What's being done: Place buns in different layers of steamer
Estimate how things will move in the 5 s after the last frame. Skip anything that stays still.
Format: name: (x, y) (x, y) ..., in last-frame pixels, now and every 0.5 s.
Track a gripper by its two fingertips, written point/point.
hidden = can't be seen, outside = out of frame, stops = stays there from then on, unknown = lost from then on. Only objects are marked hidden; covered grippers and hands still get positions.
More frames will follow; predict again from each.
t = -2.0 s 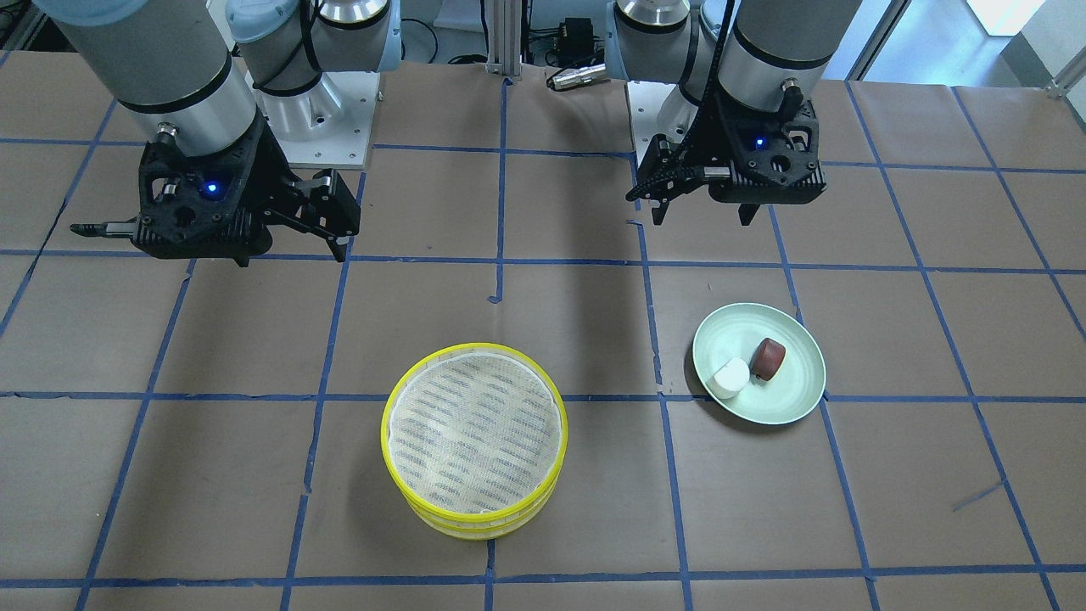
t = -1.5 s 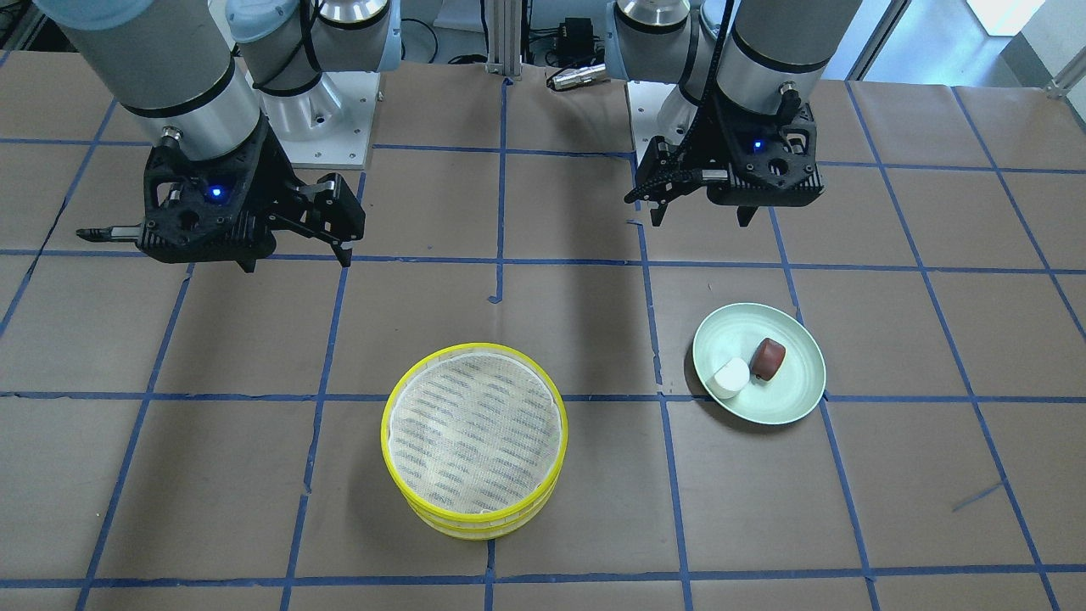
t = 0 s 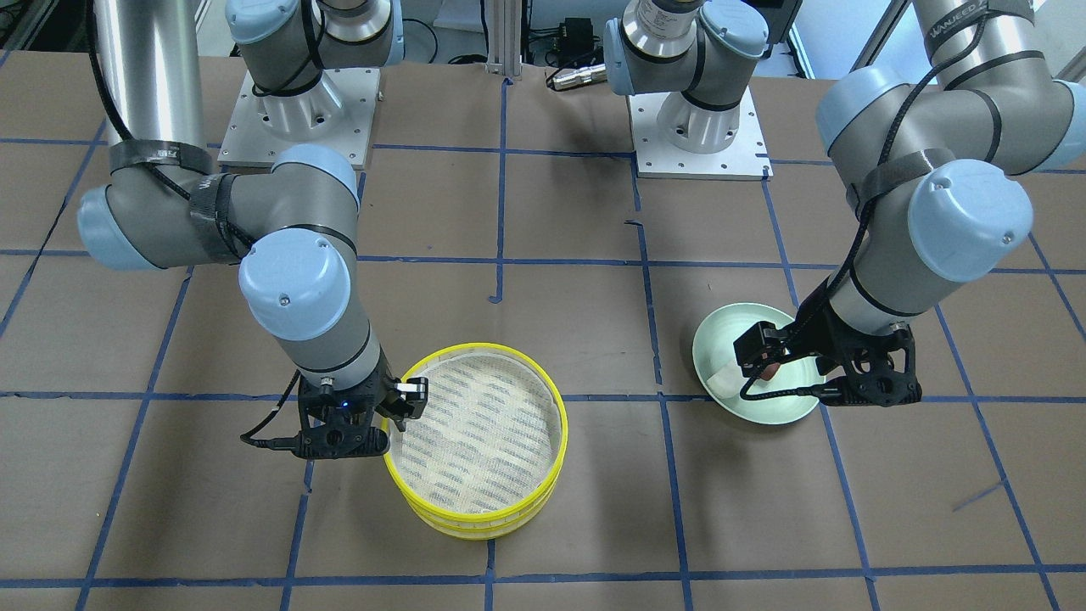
yellow-rimmed steamer layer: (473, 434) (458, 415) (442, 396) (373, 371) (291, 346) (232, 325) (212, 312) (191, 300) (179, 292) stops
white bun: (728, 378) (728, 378) (728, 378) (726, 378) (724, 378) (700, 382) (636, 391) (572, 400) (530, 407) (527, 410) (525, 414)
robot's left gripper: (813, 365)/(745, 367) (814, 376)/(746, 375) (793, 389)/(729, 380) (767, 383)/(709, 366) (750, 376)/(698, 357) (734, 373)/(718, 367) (740, 375)/(733, 374) (612, 375)/(606, 375) (503, 399)/(483, 401) (527, 405)/(478, 410) (614, 404)/(552, 405)
robot's right gripper: (400, 421)/(358, 423) (383, 420)/(376, 420) (361, 395)/(354, 396) (249, 349)/(241, 349) (152, 324)/(143, 324) (142, 323)/(133, 322) (120, 300)/(112, 300) (84, 286)/(75, 286) (80, 283)/(72, 283) (79, 283)/(71, 282) (96, 282)/(88, 281)

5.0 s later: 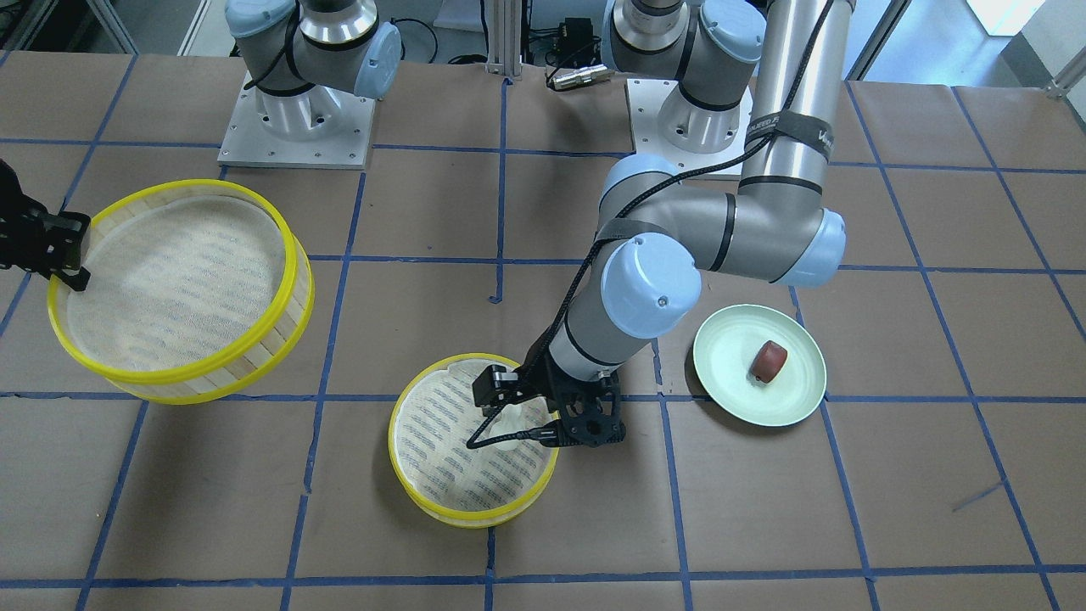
yellow-rimmed steamer layer: (182, 290) (265, 327) (348, 364) (431, 401) (441, 403) (450, 406) (457, 411) (464, 416) (469, 420) stops
brown bun: (769, 358) (769, 358) (769, 358) (769, 358) (770, 362) (769, 365) (749, 369) (730, 373) (714, 374) (704, 373) (668, 367)
robot's left gripper: (634, 403)/(571, 404) (800, 391)/(736, 387) (813, 377)/(756, 367) (789, 362)/(740, 352) (773, 359)/(750, 354) (779, 356)/(773, 355) (779, 354)/(773, 353) (720, 364)/(715, 364) (707, 364)/(702, 364) (700, 362)/(694, 362) (685, 361)/(679, 361)
robot's right gripper: (104, 282)/(95, 282) (230, 322)/(222, 321) (319, 376)/(311, 375) (346, 380)/(339, 379) (353, 382)/(346, 381) (367, 386)/(360, 384) (374, 395)/(367, 394) (385, 393)/(378, 392) (388, 398)/(381, 397) (389, 400)/(380, 398) (397, 399)/(380, 396)

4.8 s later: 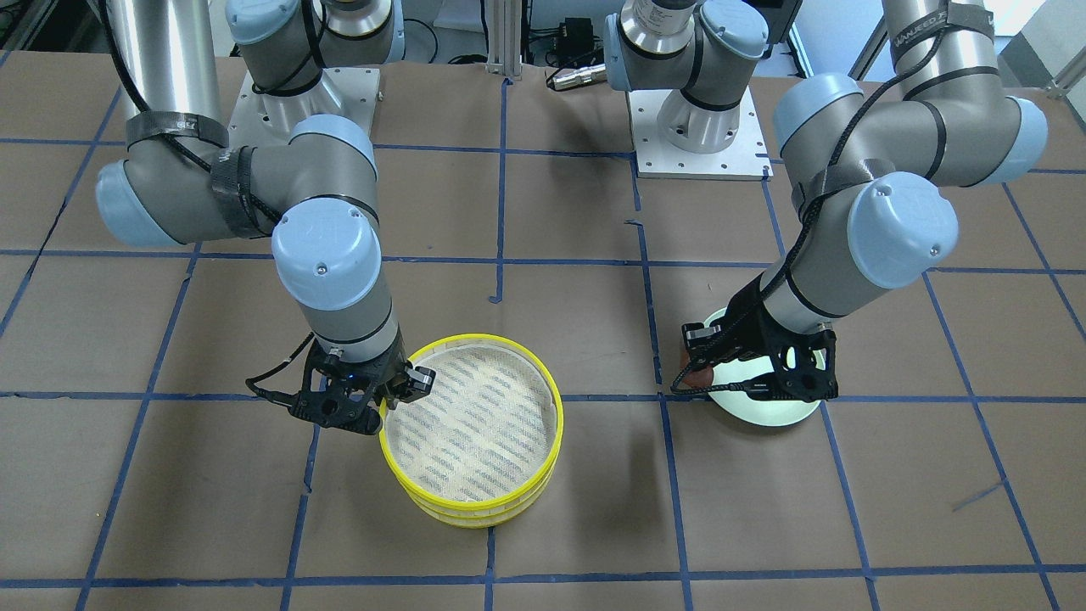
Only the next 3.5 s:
brown bun: (699, 372) (632, 362) (566, 355) (526, 371) (485, 387) stops
robot's left gripper: (692, 360)/(687, 360) (648, 362)/(643, 362) (550, 360)/(544, 360) (506, 385)/(499, 386) (512, 400)/(473, 403) (609, 383)/(540, 388) (739, 277)/(662, 281) (759, 230)/(682, 233)
robot's right gripper: (394, 399)/(383, 397) (402, 398)/(356, 392) (290, 339)/(210, 333) (212, 255)/(122, 252) (247, 249)/(157, 251) (275, 252)/(187, 257) (275, 251)/(185, 254) (300, 259)/(211, 265)

